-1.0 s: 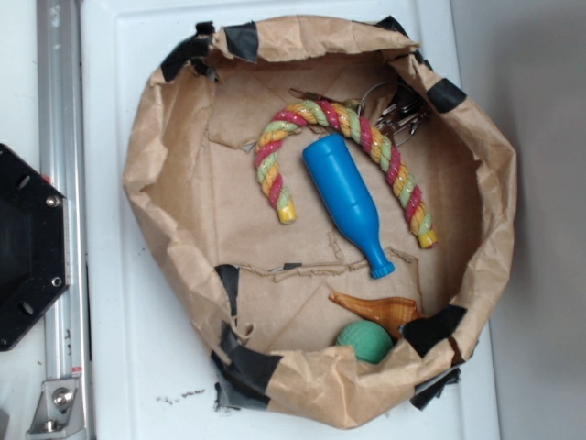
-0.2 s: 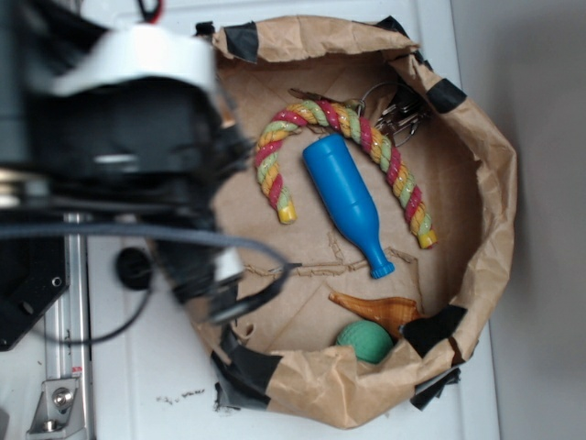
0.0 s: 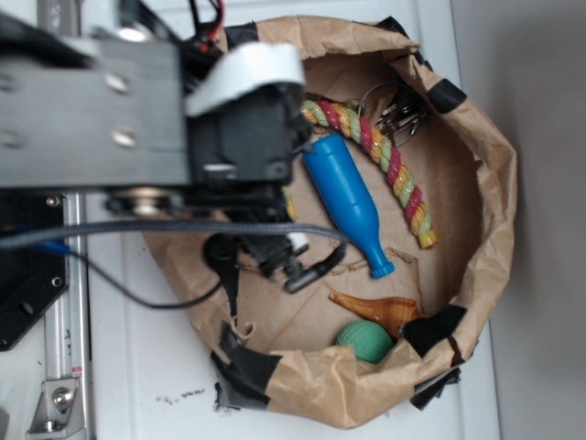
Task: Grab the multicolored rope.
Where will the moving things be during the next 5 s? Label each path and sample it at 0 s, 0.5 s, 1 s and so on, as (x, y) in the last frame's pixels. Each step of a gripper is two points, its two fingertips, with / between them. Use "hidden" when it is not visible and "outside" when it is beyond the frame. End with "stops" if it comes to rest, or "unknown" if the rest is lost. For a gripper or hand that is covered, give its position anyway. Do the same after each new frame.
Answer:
multicolored rope: (343, 156) (343, 156) (343, 156) (348, 154) (350, 148) (338, 148) (320, 146) (317, 145) (317, 142) (320, 140) (324, 138)
blue plastic bottle: (346, 200) (357, 191) (367, 183) (395, 176) (430, 183) (391, 213) (375, 215) (378, 208) (385, 203) (382, 205) (380, 206)
brown paper bag bin: (320, 220) (320, 220) (320, 220) (320, 220) (324, 217) (323, 220) (322, 220) (321, 218) (321, 214) (332, 213) (342, 211)
black robot gripper: (307, 137)/(298, 268) (327, 130)/(320, 250) (347, 122)/(343, 232) (384, 116)/(382, 228) (401, 115)/(399, 231) (335, 126)/(332, 236) (311, 120)/(309, 228) (311, 106)/(311, 213) (316, 96)/(320, 200) (322, 87)/(319, 186) (327, 77)/(317, 172)

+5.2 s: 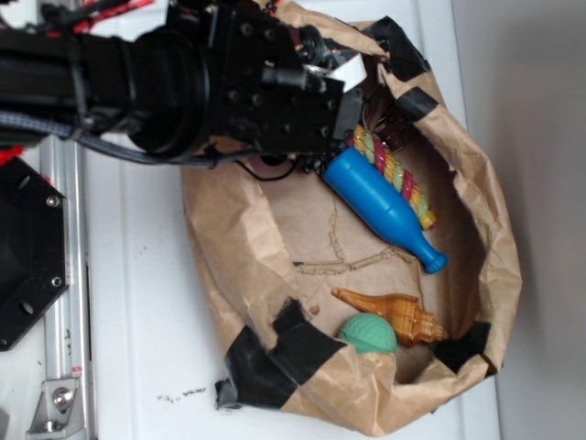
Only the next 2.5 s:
multicolored rope: (325, 137) (326, 139) (327, 140) (322, 145) (317, 166) (311, 204)
blue plastic bottle: (379, 206) (383, 222) (387, 237) (386, 247) (385, 250) (385, 262)
keys on metal ring: (381, 112) (380, 114) (379, 116) (380, 117) (382, 120) (382, 125)
brown paper bag bin: (346, 211) (341, 211) (335, 211) (331, 212) (325, 214) (321, 218)
black robot gripper: (330, 73)/(316, 167) (335, 83)/(320, 170) (341, 92)/(324, 173) (339, 103)/(323, 180) (332, 121)/(319, 188) (312, 173)/(301, 223)

